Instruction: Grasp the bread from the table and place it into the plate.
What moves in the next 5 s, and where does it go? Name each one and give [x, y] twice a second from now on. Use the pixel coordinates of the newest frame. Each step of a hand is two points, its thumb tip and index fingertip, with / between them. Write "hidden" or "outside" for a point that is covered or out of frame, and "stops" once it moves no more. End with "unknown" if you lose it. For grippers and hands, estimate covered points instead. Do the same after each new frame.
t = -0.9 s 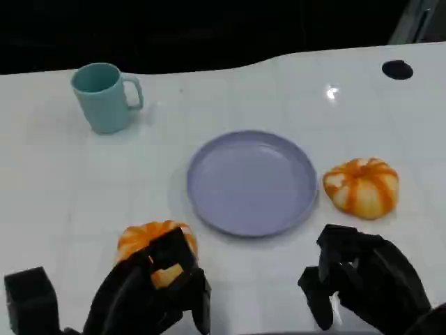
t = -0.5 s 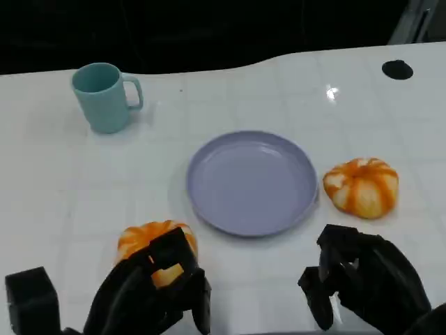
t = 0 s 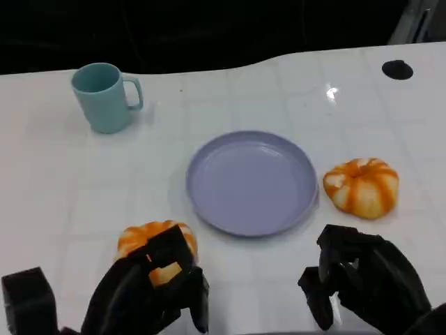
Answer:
orange-striped round bread: [157, 255] [157, 255] [157, 255] [157, 255] [157, 250] [156, 243] [151, 223] [139, 195] [169, 159] [217, 140] [244, 161]
left black robot hand: [203, 329]/[194, 269] [198, 277]/[212, 237] [174, 293]/[194, 206] [151, 303]/[178, 219] [156, 289]/[178, 223] [158, 274]/[175, 224] [149, 256]/[164, 216] [132, 229]/[149, 190] [153, 190]/[171, 158] [197, 172]/[217, 142] [223, 188]/[245, 156]
right black robot hand: [325, 327]/[323, 280] [325, 327]/[323, 281] [323, 329]/[320, 283] [323, 330]/[319, 284] [324, 331]/[320, 285] [325, 332]/[321, 286] stops

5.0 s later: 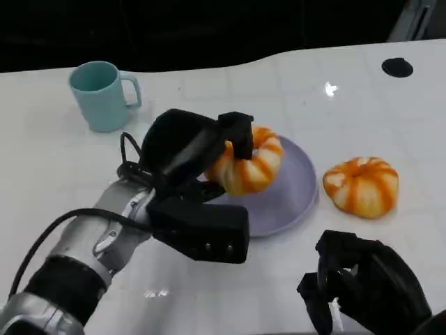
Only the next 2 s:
orange-striped round bread: [244, 161] [252, 188] [256, 197] [257, 200] [257, 200]
left black robot hand: [223, 188]/[245, 156] [227, 206]/[256, 165] [229, 213]/[250, 161] [217, 220]/[222, 191] [210, 279]/[202, 241]

